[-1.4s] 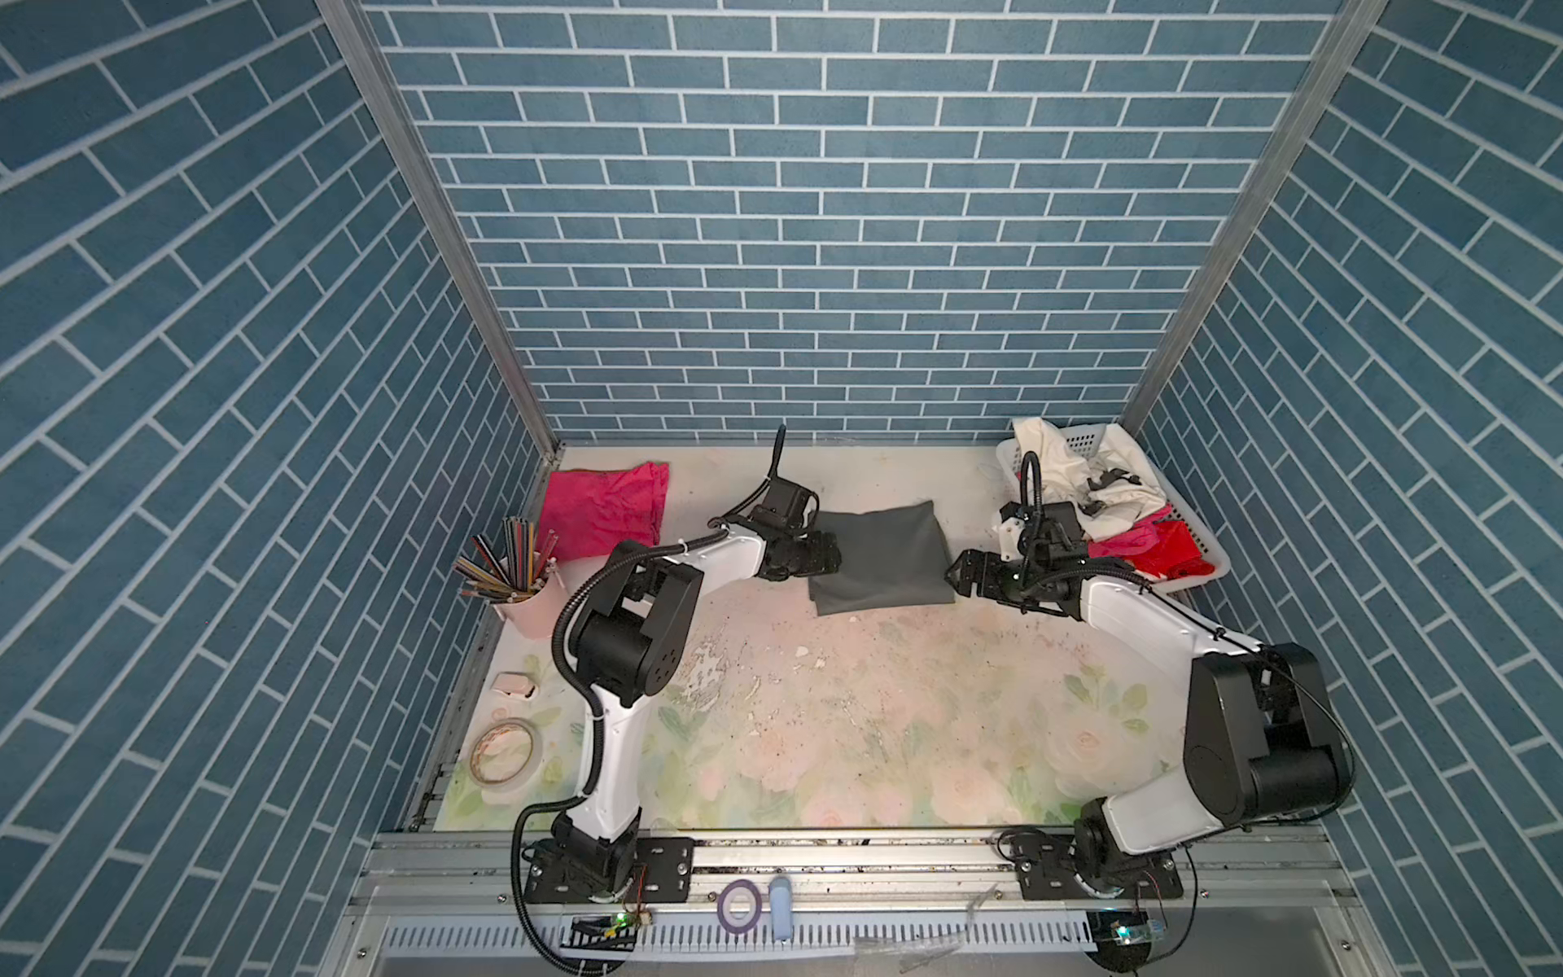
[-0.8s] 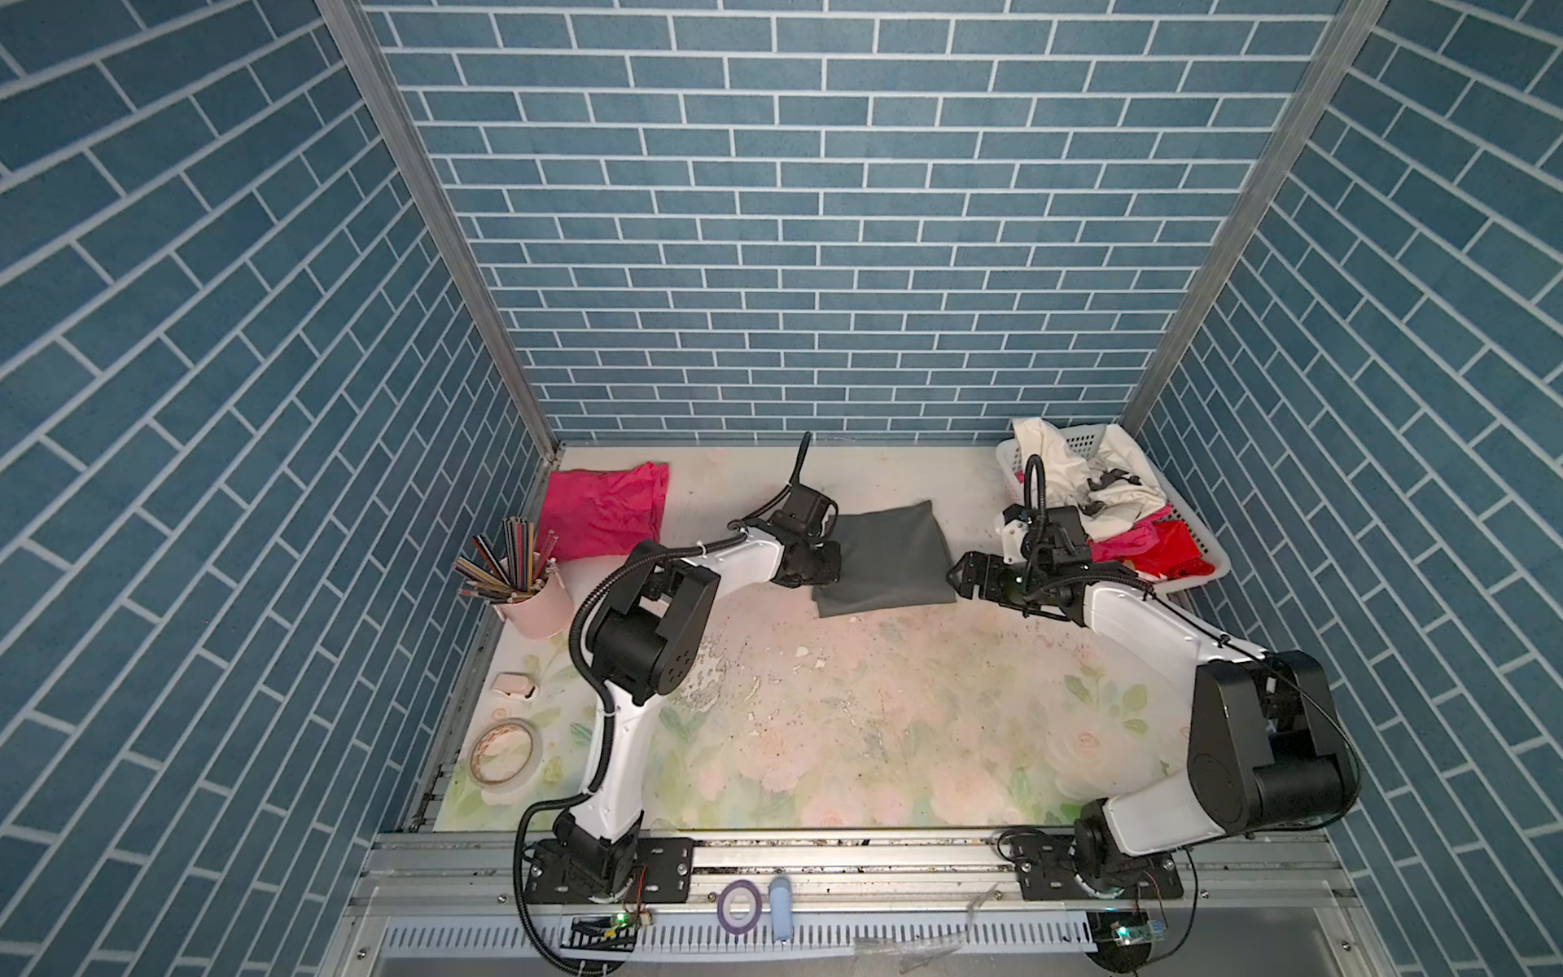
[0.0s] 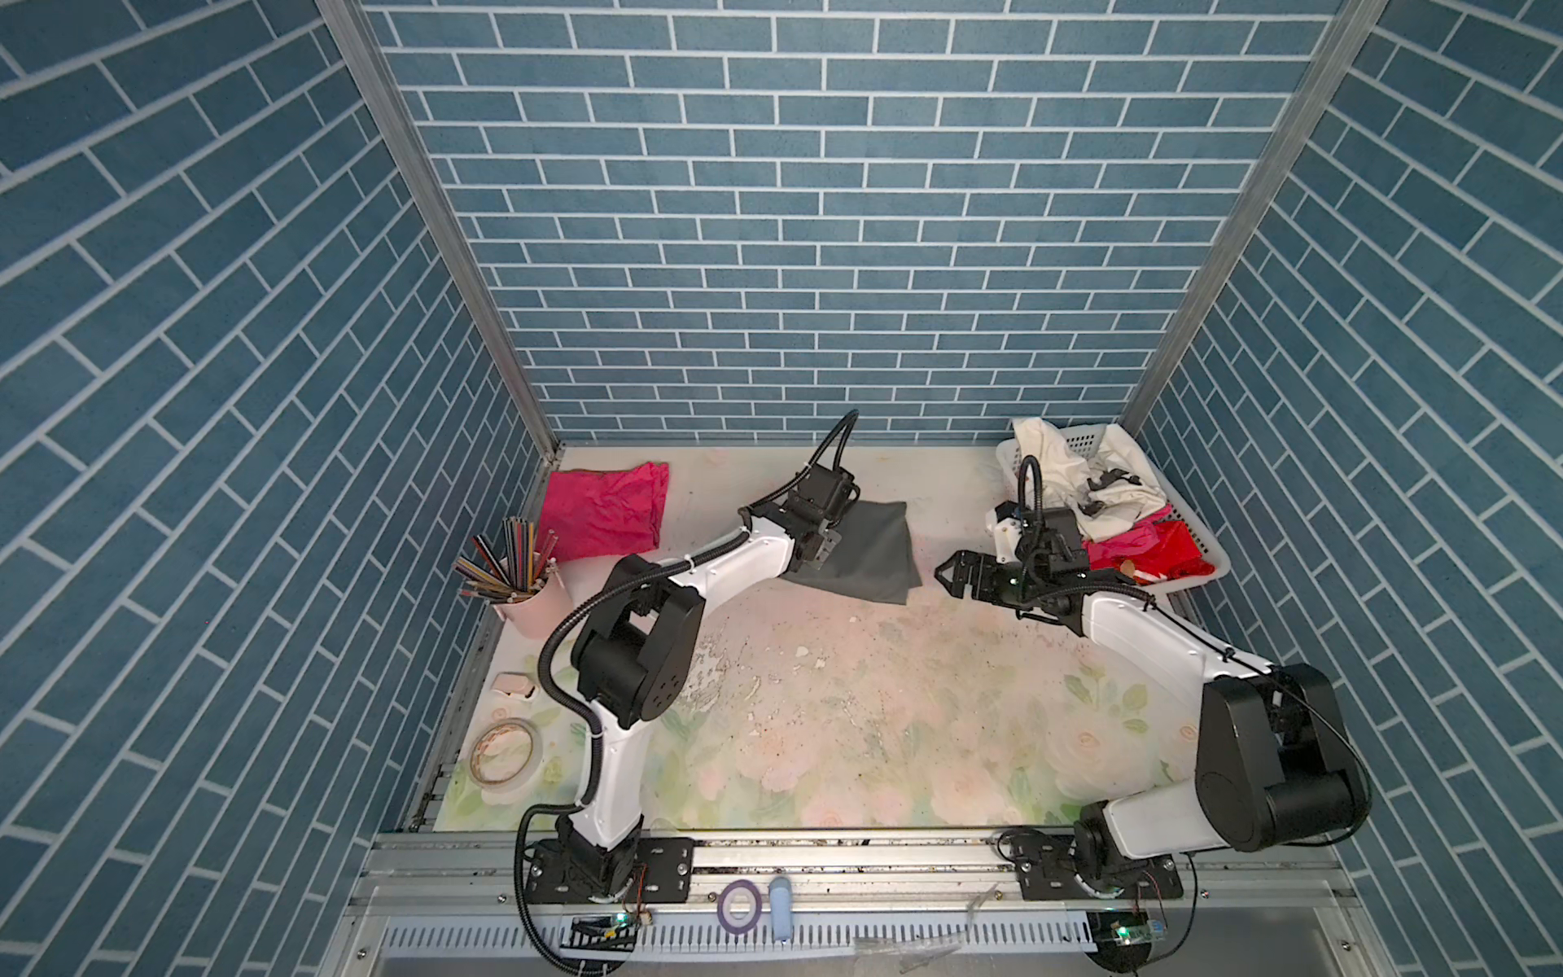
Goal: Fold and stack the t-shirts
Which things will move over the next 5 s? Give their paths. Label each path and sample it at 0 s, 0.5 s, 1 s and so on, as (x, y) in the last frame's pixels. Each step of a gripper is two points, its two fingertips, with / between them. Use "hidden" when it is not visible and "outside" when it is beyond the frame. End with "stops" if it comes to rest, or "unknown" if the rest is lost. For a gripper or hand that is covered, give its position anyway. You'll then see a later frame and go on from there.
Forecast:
folded gray t-shirt: (850, 547) (784, 536) (716, 513) (663, 498) (635, 494) (626, 497) (625, 500) (616, 494) (613, 498) stops
robot's left gripper: (804, 530)/(805, 530) (744, 505)/(745, 506) (671, 474)/(672, 475) (616, 466)/(618, 466) (592, 463)/(593, 464) (574, 467)/(575, 468) (569, 477)/(571, 477) (564, 464)/(565, 464) (557, 468)/(558, 469) (550, 480)/(551, 480) (537, 488)/(545, 488)
robot's right gripper: (937, 571)/(981, 583) (890, 569)/(933, 571) (818, 554)/(858, 546) (787, 549)/(826, 539) (776, 546)/(814, 537) (765, 543)/(803, 535) (763, 550)/(801, 543) (760, 555)/(798, 549) stops

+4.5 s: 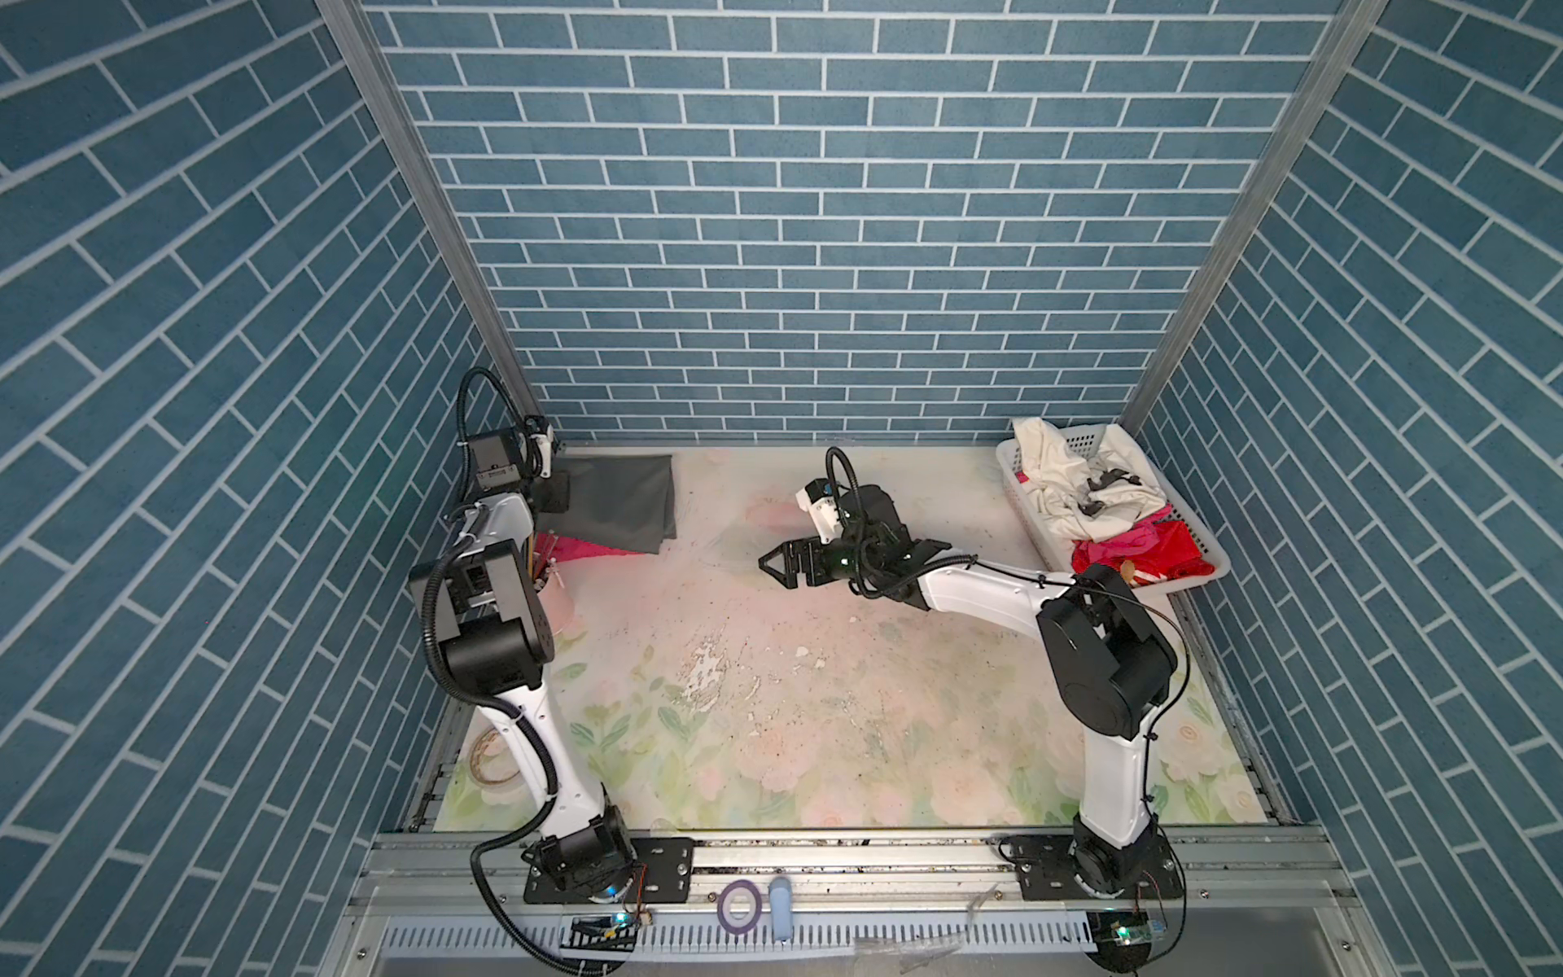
robot's left gripper: (549, 480)/(551, 480) (534, 488)/(546, 488) (496, 439)/(549, 437) (557, 375)/(618, 383) (605, 504)/(664, 503) (579, 601)/(631, 582) (576, 578)/(629, 560) (589, 578)/(642, 565) stops
robot's right gripper: (759, 562)/(797, 556) (759, 564)/(797, 559) (759, 563)/(797, 559) (834, 513)/(876, 512) (1019, 516)/(1078, 531) (1054, 565)/(1118, 583) (1057, 579)/(1121, 597) (1055, 584)/(1120, 599) (1053, 582)/(1119, 596) (1051, 582)/(1114, 592) (1058, 560)/(1119, 572)

